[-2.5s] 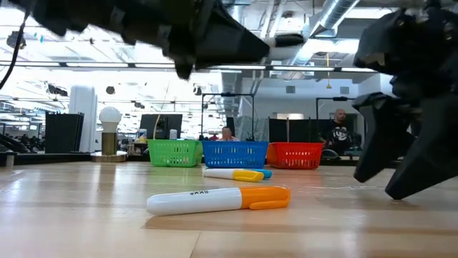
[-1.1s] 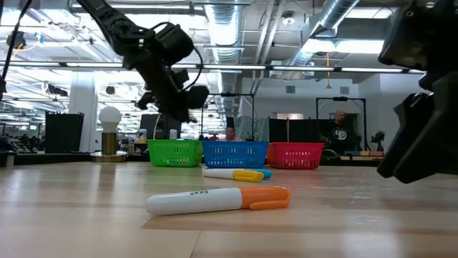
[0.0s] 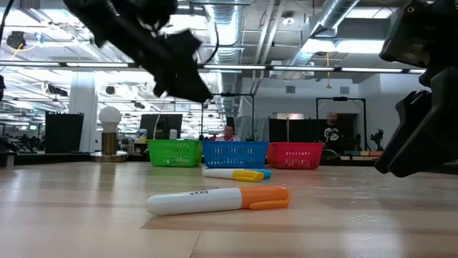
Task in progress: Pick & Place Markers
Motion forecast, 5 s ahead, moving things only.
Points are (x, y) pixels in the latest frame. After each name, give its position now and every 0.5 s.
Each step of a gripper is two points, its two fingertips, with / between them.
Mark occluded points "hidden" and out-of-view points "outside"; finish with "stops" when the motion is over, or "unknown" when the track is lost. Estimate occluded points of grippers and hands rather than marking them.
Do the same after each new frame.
white marker with orange cap: (219, 200) (219, 200) (219, 200) (219, 200) (219, 200) (218, 198) (215, 189) (209, 142) (194, 65) hidden hidden
robot's left gripper: (205, 103)/(211, 100) (204, 64)/(202, 54) (210, 95)/(210, 86) (226, 129)/(227, 125) (224, 138)/(215, 132) (250, 189)/(247, 190) (230, 212)/(230, 216) (230, 178)/(229, 180) (206, 64)/(209, 64) (181, 102)/(184, 102) (178, 121)/(184, 120)
robot's right gripper: (392, 172)/(379, 170) (385, 159)/(372, 163) (371, 147)/(360, 155) (373, 144)/(360, 153) (381, 144)/(365, 153) (381, 144)/(366, 153) (382, 149)/(366, 156) (382, 149)/(366, 156) (382, 149)/(366, 156) (373, 148)/(360, 155) (372, 148)/(359, 155)

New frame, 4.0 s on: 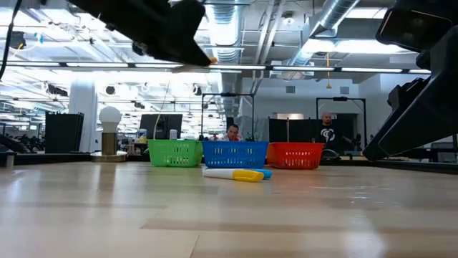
white marker with yellow cap: (233, 174) (233, 174) (233, 174) (233, 174) (233, 174) (233, 174) (233, 174) (231, 174) (230, 174) (229, 174) (228, 153)
robot's left gripper: (206, 64)/(209, 64) (181, 102)/(184, 102) (178, 121)/(184, 120) (188, 123)/(197, 122) (222, 85)/(225, 82) (240, 81)/(238, 78) (247, 125)/(241, 126) (237, 167)/(231, 172) (229, 178)/(222, 184) (218, 188)/(214, 191) (218, 182)/(215, 184)
robot's right gripper: (382, 149)/(366, 156) (373, 148)/(360, 155) (372, 148)/(359, 155) (372, 148)/(359, 155) (367, 145)/(356, 152) (367, 146)/(355, 151) (382, 148)/(365, 153) (384, 162)/(369, 164) stops

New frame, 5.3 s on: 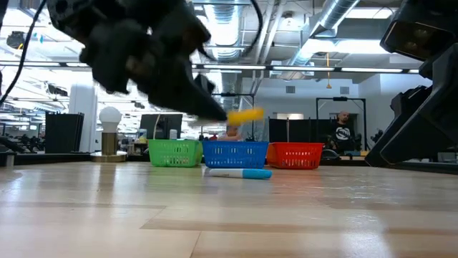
white marker with yellow cap: (227, 119) (219, 49) (177, 93) (170, 101) hidden hidden hidden hidden hidden hidden hidden
robot's left gripper: (227, 122)/(224, 121) (220, 50)/(220, 50) (179, 93)/(180, 93) (168, 106)/(170, 105) (176, 118)/(178, 118) (178, 124)/(186, 122) (208, 93)/(209, 90) (230, 95)/(228, 92) (243, 126)/(240, 127) (231, 175)/(228, 178) (237, 135)/(236, 133)
robot's right gripper: (384, 158)/(369, 162) (384, 158)/(368, 162) (383, 158)/(368, 162) (378, 155)/(364, 159) (374, 155)/(362, 159) (374, 157)/(362, 160) (402, 156)/(380, 162) (384, 130)/(365, 145) (413, 129)/(377, 143) (383, 156)/(354, 153) (357, 186)/(341, 171)

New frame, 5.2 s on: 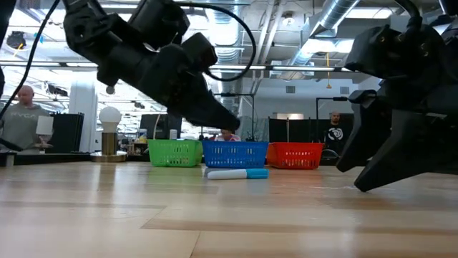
white marker with blue cap: (238, 174) (238, 174) (237, 174) (234, 167) (229, 136) (216, 110) (183, 105) (187, 113) hidden hidden hidden
robot's left gripper: (238, 128)/(237, 125) (246, 124)/(250, 119) (236, 165)/(242, 164) (230, 180)/(235, 181) (227, 170)/(228, 171) (219, 102)/(220, 102) (184, 111)/(186, 110) (187, 115)/(191, 114) (195, 104)/(201, 99) (162, 25)/(160, 13) (130, 46)/(124, 34)
robot's right gripper: (355, 186)/(339, 170) (336, 175)/(322, 161) (330, 171)/(317, 158) (330, 171)/(317, 158) (330, 171)/(317, 158) (331, 171)/(317, 158) (331, 171)/(317, 158) (331, 172)/(318, 158) (333, 174)/(320, 160) (337, 103)/(318, 106) outside/(400, 11)

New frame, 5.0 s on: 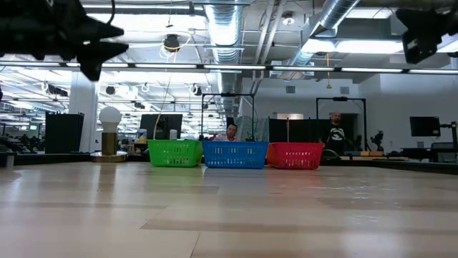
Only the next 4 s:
robot's left gripper: (130, 46)/(124, 34) (128, 57)/(122, 45) (129, 60)/(123, 48) (130, 51)/(126, 39) (133, 55)/(131, 45) stops
robot's right gripper: outside/(400, 11) outside/(417, 25) (447, 12)/(407, 36) (408, 32)/(385, 53) stops

